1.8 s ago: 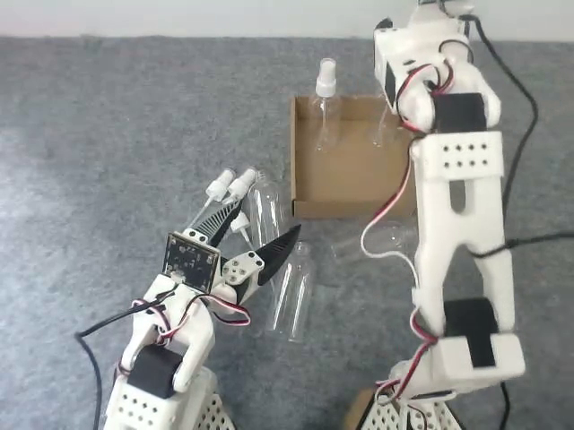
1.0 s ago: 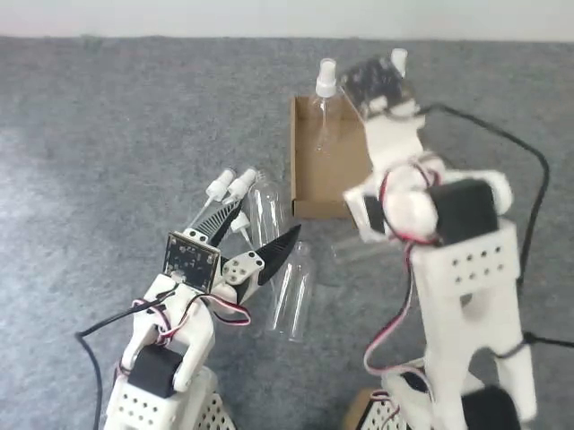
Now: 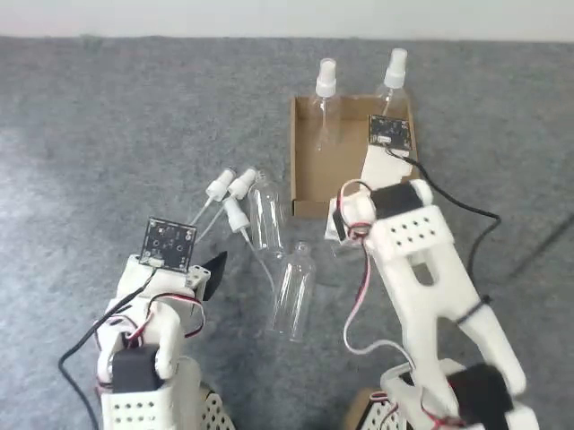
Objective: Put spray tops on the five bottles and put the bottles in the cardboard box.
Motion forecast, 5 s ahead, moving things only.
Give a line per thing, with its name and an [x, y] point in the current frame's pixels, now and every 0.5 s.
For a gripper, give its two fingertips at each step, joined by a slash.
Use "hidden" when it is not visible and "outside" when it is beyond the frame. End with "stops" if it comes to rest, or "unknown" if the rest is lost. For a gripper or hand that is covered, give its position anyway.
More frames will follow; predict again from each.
clear plastic bottle: [374, 242] [374, 242] hidden hidden [532, 285] [531, 287] stops
white spray top with tube: [205, 205] [205, 205] [205, 205] [205, 205] [205, 205] [205, 205] [205, 205] [205, 205] hidden [192, 226] [192, 260]
left gripper: [170, 244]/[227, 252] [172, 245]/[228, 254] [172, 245]/[228, 255] [170, 242]/[225, 251] [158, 221]/[211, 226] [164, 180]/[206, 189] [194, 168]/[229, 176] [203, 169]/[232, 176] [205, 181]/[220, 185] [189, 191]/[206, 194] [188, 213]/[206, 216]
right gripper: [357, 226]/[399, 219] [355, 249]/[378, 224] [419, 248]/[441, 225] [507, 271]/[538, 258] [518, 286]/[551, 275] [517, 288]/[550, 277] [517, 288]/[550, 277] [517, 288]/[550, 277] [517, 288]/[550, 277] [514, 290]/[550, 277] [510, 292]/[550, 278]

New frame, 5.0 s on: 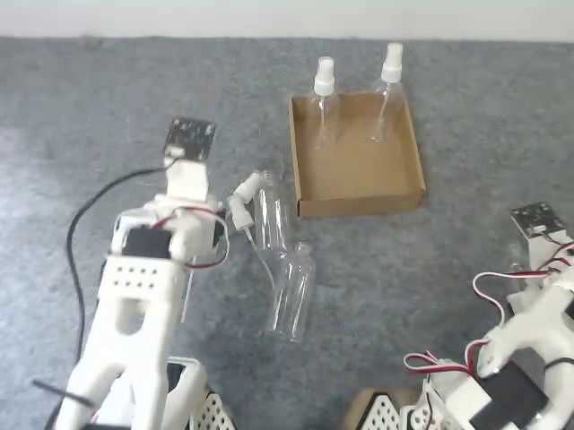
clear plastic bottle: [527, 287] hidden hidden hidden hidden hidden hidden hidden [272, 268] stops
white spray top with tube: [192, 260] [194, 265] [194, 266] [194, 266] [194, 266] [194, 266] [186, 224] [152, 185] [153, 180] [171, 176] [184, 178]
left gripper: [188, 213]/[206, 216] [188, 220]/[206, 223] [188, 221]/[206, 224] [188, 222]/[206, 225] [188, 222]/[206, 225] [188, 222]/[206, 225] [174, 179]/[194, 178] [121, 145]/[145, 138] [112, 147]/[137, 137] [130, 145]/[154, 136] [148, 148]/[171, 139]
right gripper: [510, 292]/[550, 278] [508, 271]/[549, 251] [499, 275]/[543, 260] [492, 278]/[536, 267] [490, 278]/[526, 267] [463, 241]/[499, 233] [352, 236]/[384, 217] [269, 254]/[298, 225] [244, 264]/[275, 232] [239, 269]/[271, 236] [239, 270]/[272, 236]

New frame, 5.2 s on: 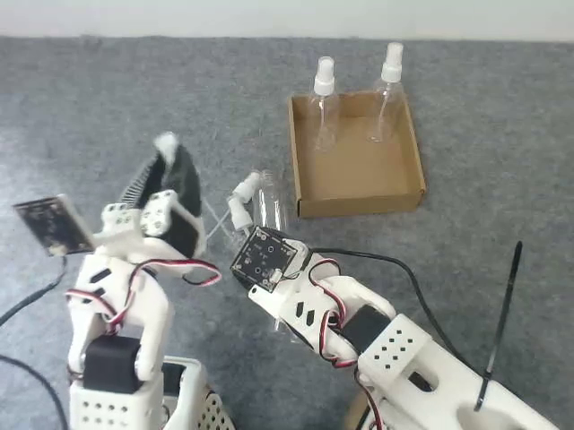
clear plastic bottle: [273, 269] [269, 263] [273, 244] [281, 233] [289, 223] [303, 208] [327, 185] [302, 197] [292, 207] [332, 175] [352, 125]
white spray top with tube: [191, 181] [216, 194] [239, 197] [252, 187] [265, 177] [286, 165] [317, 149] [294, 165] [287, 178] [328, 148] [352, 99]
left gripper: [159, 152]/[180, 143] [187, 160]/[208, 155] [209, 168]/[231, 163] [216, 175]/[232, 172] [223, 183]/[234, 181] [237, 190]/[255, 195] [259, 196]/[304, 217] [259, 197]/[306, 224] [258, 198]/[306, 226] [257, 193]/[308, 215] [202, 169]/[207, 170]
right gripper: [239, 270]/[272, 236] [229, 260]/[252, 226] [236, 241]/[261, 205] [246, 228]/[274, 198] [256, 215]/[287, 190] [270, 193]/[304, 172] [289, 157]/[329, 138] [265, 172]/[305, 148] [257, 183]/[297, 161] [298, 146]/[340, 135] [326, 93]/[366, 90]

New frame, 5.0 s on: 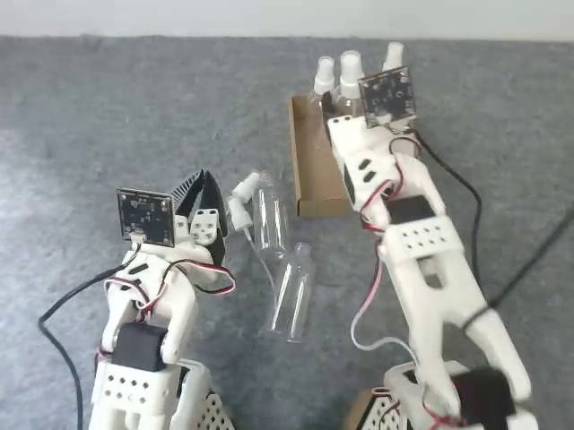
clear plastic bottle: [352, 125] [340, 139] [330, 150] stops
white spray top with tube: [352, 99] [339, 113] [329, 126] [326, 131] [326, 131] [326, 131] [333, 130] [335, 129] [334, 127] [333, 127] [330, 132]
right gripper: [326, 93]/[366, 90] [315, 109]/[354, 105] [307, 122]/[346, 117] [305, 126]/[343, 121] [305, 126]/[343, 121] [305, 126]/[343, 121] [310, 127]/[348, 122] [311, 127]/[349, 121] [311, 126]/[348, 121] [310, 126]/[348, 121] [308, 130]/[346, 125]

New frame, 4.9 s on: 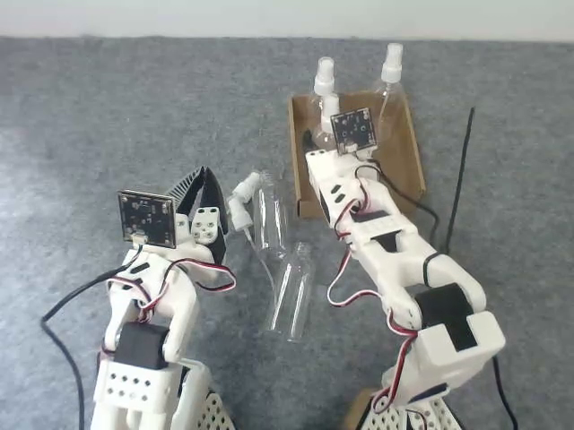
white spray top with tube: [330, 131] [331, 135] [330, 136] [330, 136] [332, 135] [334, 134] [334, 134] [334, 136] [338, 140] stops
right gripper: [308, 129]/[346, 125] [308, 133]/[347, 127] [308, 133]/[346, 125] [308, 133]/[346, 125] [310, 133]/[348, 125] [311, 133]/[349, 125] [311, 133]/[349, 125] [311, 134]/[352, 124] [312, 135]/[362, 117] [300, 127]/[356, 104] [287, 118]/[349, 90]

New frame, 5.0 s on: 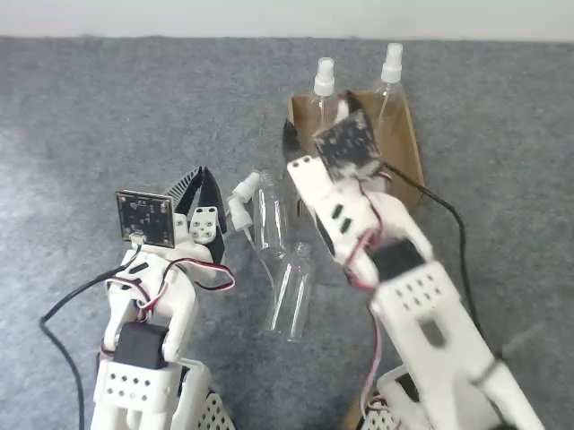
clear plastic bottle: [293, 293] [293, 293] [293, 293] [293, 293] [305, 287] [335, 281] [443, 282] [491, 300] [499, 309] [493, 317] [493, 317]
left gripper: [201, 166]/[205, 166] [201, 166]/[205, 166] [140, 189]/[146, 188] [126, 258]/[133, 258] stops
right gripper: [287, 118]/[349, 90] [318, 159]/[387, 125] [260, 236]/[320, 202] [272, 287]/[318, 267] [285, 284]/[325, 272] [317, 283]/[352, 275] [430, 293]/[458, 271] [479, 311]/[507, 288] [487, 320]/[515, 297] [478, 314]/[518, 287] [469, 311]/[510, 289]

